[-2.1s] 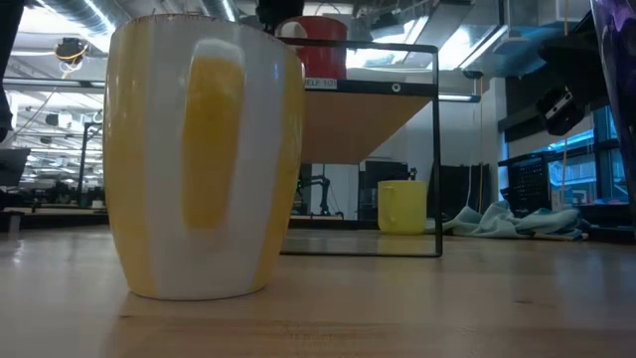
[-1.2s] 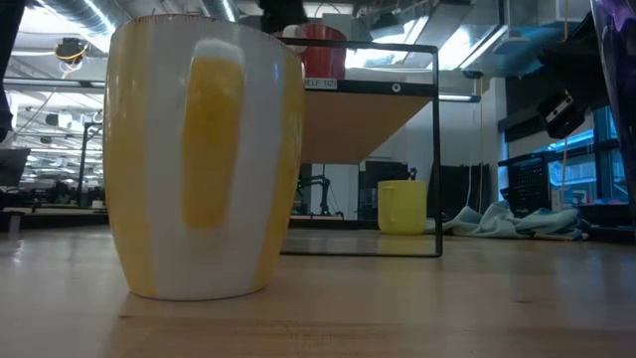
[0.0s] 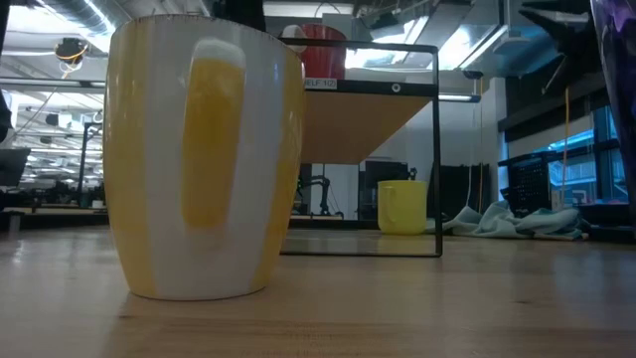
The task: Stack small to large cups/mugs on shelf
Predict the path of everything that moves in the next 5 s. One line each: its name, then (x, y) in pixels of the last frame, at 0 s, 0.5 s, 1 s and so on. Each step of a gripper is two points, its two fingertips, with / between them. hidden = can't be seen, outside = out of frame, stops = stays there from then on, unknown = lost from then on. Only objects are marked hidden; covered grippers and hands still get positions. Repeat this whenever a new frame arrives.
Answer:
left gripper: (233, 52)/(259, 49) (216, 49)/(248, 46) (202, 44)/(235, 42) (200, 44)/(238, 42) (220, 48)/(255, 45) (236, 48)/(270, 41) (211, 38)/(239, 32) (205, 28)/(241, 21) (249, 28)/(310, 14) (277, 41)/(318, 33) (275, 47)/(308, 43)
right gripper: (518, 11)/(523, 3) outside outside (389, 66)/(464, 71) (351, 84)/(420, 87) (347, 84)/(407, 87) (351, 84)/(407, 87) (356, 86)/(405, 89) (362, 90)/(403, 100) (362, 93)/(410, 115) (354, 90)/(396, 103)

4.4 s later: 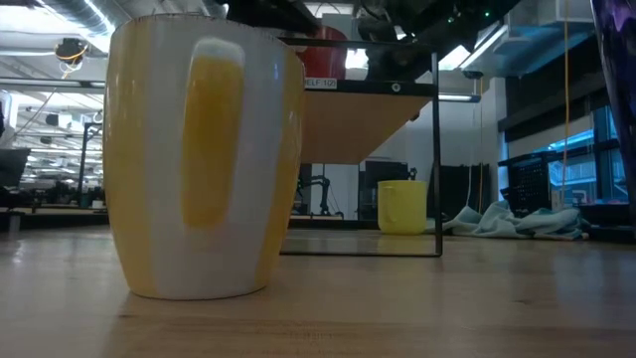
left gripper: (277, 39)/(321, 31) (275, 45)/(311, 40) (273, 52)/(301, 50) (278, 55)/(301, 52) (282, 57)/(304, 53) (281, 57)/(303, 54) (279, 57)/(300, 52) (284, 59)/(304, 55) (285, 62)/(304, 61) (268, 58)/(288, 56) (250, 55)/(272, 52)
right gripper: (364, 93)/(413, 118) (356, 91)/(400, 106) (348, 88)/(386, 94) (347, 86)/(382, 89) (346, 85)/(379, 88) (347, 85)/(377, 89) (352, 86)/(380, 89) (353, 87)/(382, 92) (351, 87)/(380, 92) stops

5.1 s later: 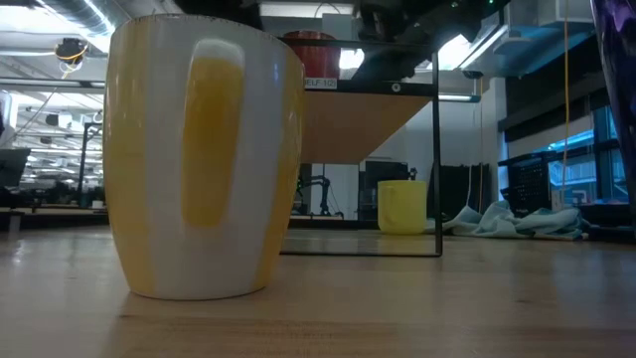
left gripper: (246, 55)/(269, 51) (234, 54)/(258, 49) (225, 53)/(249, 48) (225, 53)/(249, 48) (225, 53)/(249, 48) (229, 53)/(253, 48) (235, 53)/(260, 48) (242, 53)/(266, 49) (230, 51)/(255, 47) (206, 48)/(233, 45) (193, 46)/(220, 43)
right gripper: (347, 86)/(378, 89) (350, 86)/(380, 90) (352, 86)/(382, 90) (347, 85)/(377, 89) (336, 81)/(363, 87) (329, 79)/(354, 86) stops

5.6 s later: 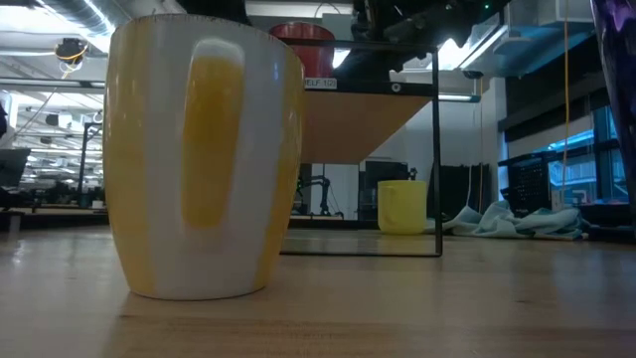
red mug with white handle: (301, 60) (306, 53) (310, 47) (310, 45) (310, 45) (312, 46) (315, 48) (317, 50) stops
left gripper: (228, 50)/(255, 45) (232, 47)/(258, 40) (236, 44)/(259, 36) (233, 41)/(260, 33) (211, 25)/(262, 16) (233, 25)/(285, 15) (254, 33)/(286, 24) (227, 30)/(253, 22) (200, 27)/(226, 17) (172, 23)/(220, 5) (143, 19)/(201, 5)
right gripper: (324, 80)/(350, 86) (330, 77)/(355, 85) (337, 76)/(362, 85) (348, 78)/(387, 87) (375, 59)/(427, 74) (364, 32)/(403, 44) (368, 30)/(404, 36) (406, 16)/(435, 31) (443, 2)/(470, 24) outside outside

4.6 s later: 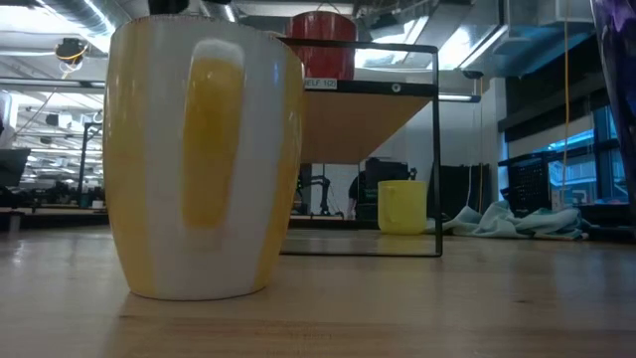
translucent purple cup: (624, 87) (624, 87) (625, 86) (626, 85) (576, 66) (514, 42) (434, 19) (347, 4) (343, 13) (343, 25) (338, 27)
left gripper: (166, 22)/(219, 3) (137, 19)/(197, 5) (139, 24)/(195, 10) (141, 29)/(194, 16) (143, 32)/(193, 20) (146, 34)/(193, 24) stops

